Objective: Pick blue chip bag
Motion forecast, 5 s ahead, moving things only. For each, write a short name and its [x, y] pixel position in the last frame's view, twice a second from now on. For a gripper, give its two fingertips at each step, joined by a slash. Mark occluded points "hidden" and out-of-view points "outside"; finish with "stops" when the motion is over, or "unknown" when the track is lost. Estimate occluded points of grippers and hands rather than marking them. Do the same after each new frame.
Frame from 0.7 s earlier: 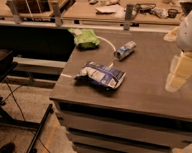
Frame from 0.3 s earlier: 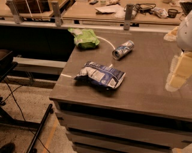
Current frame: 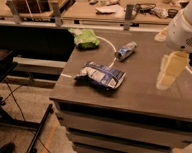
blue chip bag: [100, 76] [100, 76] [100, 76] [100, 76] [100, 76] [100, 75] [100, 74] [100, 74] [100, 74] [101, 74] [104, 73]
robot gripper: [162, 88]/[155, 39] [141, 87]/[135, 41] [124, 88]/[121, 46] [110, 89]/[109, 52] [95, 91]/[98, 58] [96, 86]/[98, 63] [97, 82]/[99, 68] [97, 81]/[99, 71] [97, 81]/[99, 71] [98, 80]/[100, 70] [101, 79]/[103, 69]

